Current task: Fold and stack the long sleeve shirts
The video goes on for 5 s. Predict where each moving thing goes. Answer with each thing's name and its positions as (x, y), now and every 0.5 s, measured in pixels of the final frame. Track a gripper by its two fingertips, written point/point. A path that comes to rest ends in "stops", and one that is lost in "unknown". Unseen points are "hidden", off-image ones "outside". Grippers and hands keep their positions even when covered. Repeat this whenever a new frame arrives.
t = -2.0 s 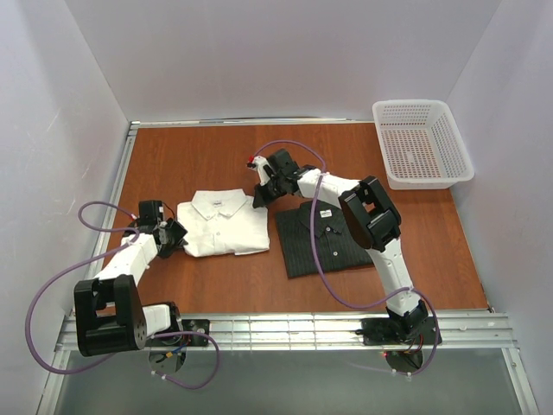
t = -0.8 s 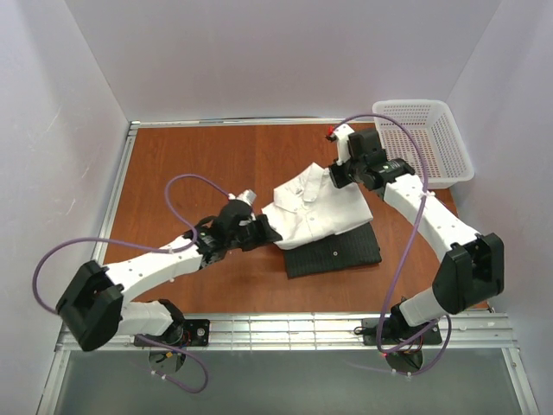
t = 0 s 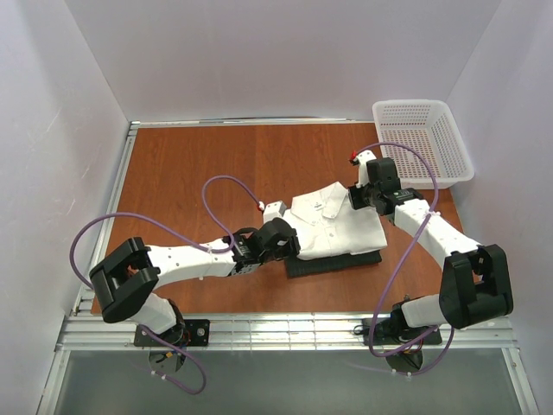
white folded shirt: (335, 224) (332, 224) (334, 231) (334, 231) (328, 236) stops
left gripper: (300, 253)/(299, 249) (296, 254)/(295, 250) (299, 260)/(297, 256) (297, 261)/(296, 257) (296, 265)/(299, 258) (309, 248)/(317, 239) (310, 245)/(316, 237) (310, 243)/(315, 235) (305, 246)/(307, 237) (291, 225)/(290, 205) (251, 227)/(249, 201)
right gripper: (353, 207)/(356, 208) (351, 207)/(354, 208) (351, 213)/(354, 214) (351, 214)/(354, 214) (349, 204)/(355, 207) (350, 207)/(359, 216) (348, 204)/(357, 211) (346, 201)/(355, 207) (357, 195)/(367, 202) (383, 172)/(394, 185) (401, 186)/(409, 211)

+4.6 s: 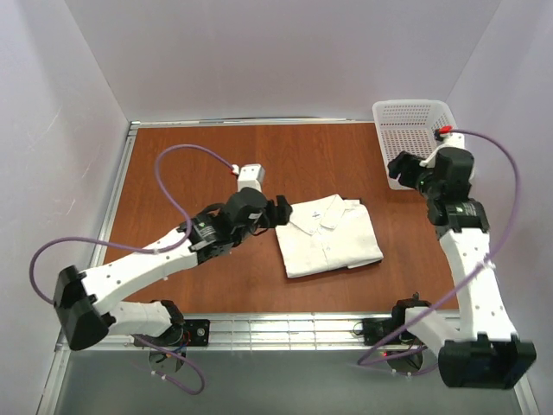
white folded shirt: (328, 236) (328, 236) (328, 236) (328, 236) (328, 236) (354, 239) (378, 242) (386, 242) (386, 241) (391, 241) (411, 248)
dark pinstriped folded shirt: (327, 238) (327, 238) (327, 238) (327, 238) (327, 238) (352, 240) (376, 242) (384, 243) (384, 242) (389, 242) (409, 249)
left gripper: (288, 221)/(286, 199) (242, 228)/(240, 202) (196, 235)/(193, 205) (222, 234)/(222, 216) (264, 232)/(264, 224) (306, 241)/(303, 228) (336, 245)/(331, 230) (301, 220)/(291, 206) (235, 194)/(220, 176) (215, 202)/(204, 181) (214, 202)/(203, 180)
right gripper: (388, 167)/(399, 182) (404, 191)/(412, 218) (420, 215)/(424, 255) (417, 217)/(424, 259) (411, 216)/(422, 258) (410, 215)/(421, 258) (396, 214)/(406, 246) (359, 216)/(364, 235) (329, 219)/(333, 239) (326, 217)/(331, 235) (349, 211)/(351, 231)

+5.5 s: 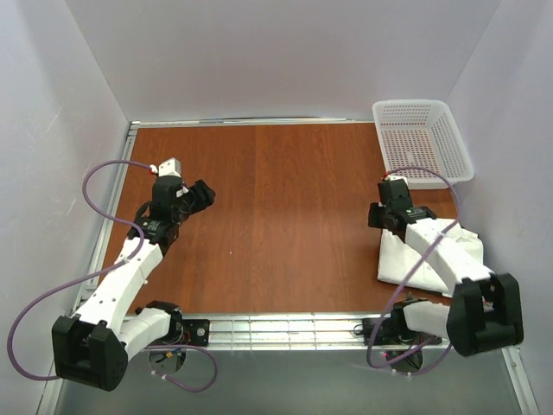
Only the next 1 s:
left gripper: (213, 201)/(202, 180) (147, 197)/(144, 160) (99, 214)/(68, 233)
right gripper: (371, 207)/(370, 227) (416, 188)/(426, 230) (453, 230)/(503, 239)

